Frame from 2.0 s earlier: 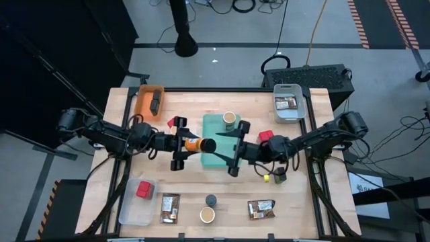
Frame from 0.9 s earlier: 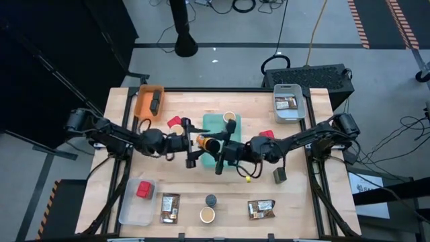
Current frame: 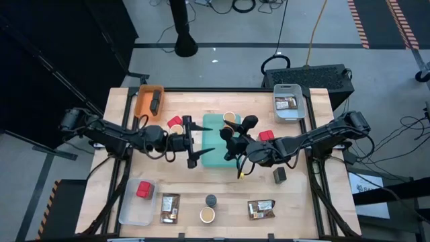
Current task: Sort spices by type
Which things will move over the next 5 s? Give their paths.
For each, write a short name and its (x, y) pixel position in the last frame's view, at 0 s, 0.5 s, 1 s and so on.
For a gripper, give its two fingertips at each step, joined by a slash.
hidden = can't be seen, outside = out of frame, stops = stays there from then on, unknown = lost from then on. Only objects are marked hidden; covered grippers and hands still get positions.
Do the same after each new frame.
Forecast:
orange spice bottle with black cap: (227, 132) (227, 132) (227, 132) (213, 119) (198, 106) (172, 95) hidden hidden hidden hidden hidden
robot's left gripper: (212, 131)/(214, 149) (223, 126)/(225, 144) (230, 127)/(231, 144) (230, 128)/(231, 139) (210, 100)/(217, 109) (178, 84)/(186, 90) (154, 84)/(164, 86) (142, 76)/(151, 75) (139, 77)/(148, 76) (142, 80)/(150, 79) (143, 82)/(152, 80)
robot's right gripper: (221, 128)/(225, 122) (221, 128)/(225, 122) (222, 128)/(225, 122) (221, 130)/(225, 121) (224, 128)/(232, 118) (233, 123)/(241, 113) (231, 120)/(238, 110) stops

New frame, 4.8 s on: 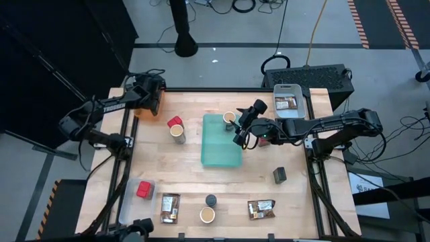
robot's left gripper: (142, 81)/(151, 79) (143, 83)/(152, 81) (144, 84)/(152, 82) (143, 84)/(152, 82) (143, 84)/(151, 82) (141, 84)/(153, 82) (146, 80)/(159, 81) (171, 91)/(181, 97) (187, 125)/(189, 138) (179, 131)/(182, 144) (178, 121)/(180, 134)
robot's right gripper: (230, 119)/(236, 110) (230, 119)/(236, 110) (230, 120)/(236, 110) (230, 120)/(236, 110) (230, 120)/(237, 110) (230, 120)/(236, 110) (230, 120)/(236, 110) (230, 120)/(236, 110) (233, 132)/(238, 121) (234, 138)/(239, 126) (236, 137)/(241, 126)

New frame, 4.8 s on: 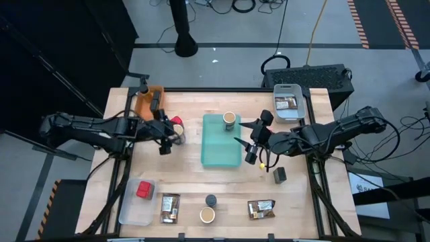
spice jar with cream lid: (177, 134) (177, 134) (177, 134) (177, 134) (177, 134) (177, 134) (180, 134) (192, 135) (204, 135) (214, 136) (221, 138)
robot's left gripper: (177, 123)/(180, 137) (178, 121)/(181, 133) (178, 122)/(180, 136) (175, 120)/(179, 136) (176, 122)/(180, 137) (178, 123)/(181, 138) (178, 125)/(181, 136) (187, 121)/(189, 133) (204, 124)/(205, 137) (215, 126)/(217, 139) (221, 128)/(223, 141)
robot's right gripper: (234, 137)/(239, 125) (239, 137)/(244, 125) (239, 137)/(244, 125) (238, 138)/(243, 126) (238, 137)/(243, 126) (238, 137)/(243, 126) (238, 137)/(243, 126) (238, 137)/(243, 126) (240, 137)/(245, 126) (247, 132)/(254, 122) (250, 130)/(257, 119)

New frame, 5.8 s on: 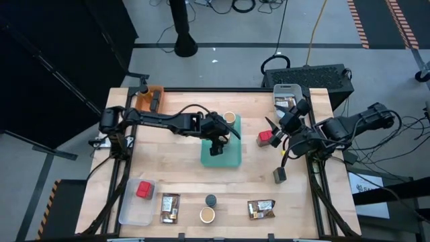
spice jar with cream lid: (224, 136) (225, 137) (219, 131) (215, 131) (212, 128) (210, 122) stops
robot's left gripper: (224, 130)/(226, 142) (225, 130)/(227, 142) (216, 126)/(218, 137) (218, 123)/(219, 135) (214, 121)/(215, 134) (210, 113)/(212, 124) (210, 113)/(213, 124) (210, 113)/(213, 125) (211, 112)/(214, 124) (211, 107)/(214, 119) (203, 115)/(207, 130)
robot's right gripper: (266, 116)/(275, 106) (266, 117)/(275, 107) (267, 117)/(276, 107) (268, 117)/(276, 107) (267, 118)/(276, 108) (267, 118)/(275, 108) (267, 118)/(276, 108) (267, 118)/(276, 108) (267, 119)/(275, 110) (266, 122)/(274, 112) (262, 129)/(269, 121)

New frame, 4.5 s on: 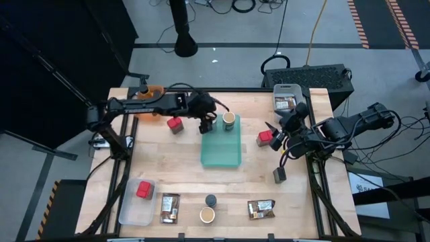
spice container with red lid: (265, 138) (265, 138) (265, 138) (265, 138) (265, 138) (265, 138) (264, 139) (263, 137) (255, 136) (216, 143) (201, 143)
robot's left gripper: (211, 107)/(214, 119) (203, 115)/(207, 130) (183, 126)/(188, 142) (180, 126)/(185, 141) (178, 126)/(184, 141) (178, 126)/(184, 141) (178, 125)/(184, 140) (178, 125)/(184, 140) (182, 132)/(187, 147) (192, 141)/(195, 157) (194, 139)/(197, 154)
robot's right gripper: (266, 122)/(274, 112) (262, 129)/(269, 121) (260, 135)/(266, 125) (267, 134)/(268, 124) (268, 136)/(266, 125) (272, 141)/(270, 129) (267, 142)/(265, 130) (268, 142)/(267, 134) (262, 135)/(263, 126) (220, 147)/(220, 137) (204, 147)/(204, 137)

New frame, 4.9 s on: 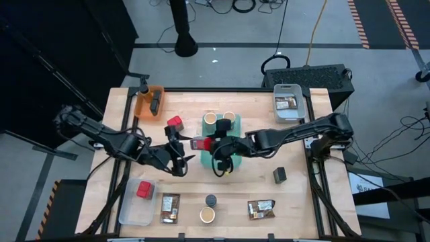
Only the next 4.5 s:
spice container with red lid: (202, 143) (198, 144) (195, 149) (192, 161) (193, 163) (201, 161) (202, 161) (202, 160) (204, 157) (206, 154)
robot's left gripper: (193, 139)/(195, 155) (197, 138)/(199, 150) (193, 136)/(196, 146) (196, 157)/(196, 169) (197, 157)/(197, 168) (207, 154)/(207, 166) (207, 155)/(207, 167) (205, 150)/(207, 164) (200, 148)/(202, 166) (194, 141)/(196, 160)
robot's right gripper: (207, 146)/(207, 137) (200, 150)/(199, 141) (206, 150)/(206, 131) (213, 157)/(214, 139) (209, 168)/(208, 148) (207, 170)/(206, 151) (207, 165)/(206, 156) (207, 164)/(206, 155) (208, 159)/(208, 150) (210, 156)/(210, 148)

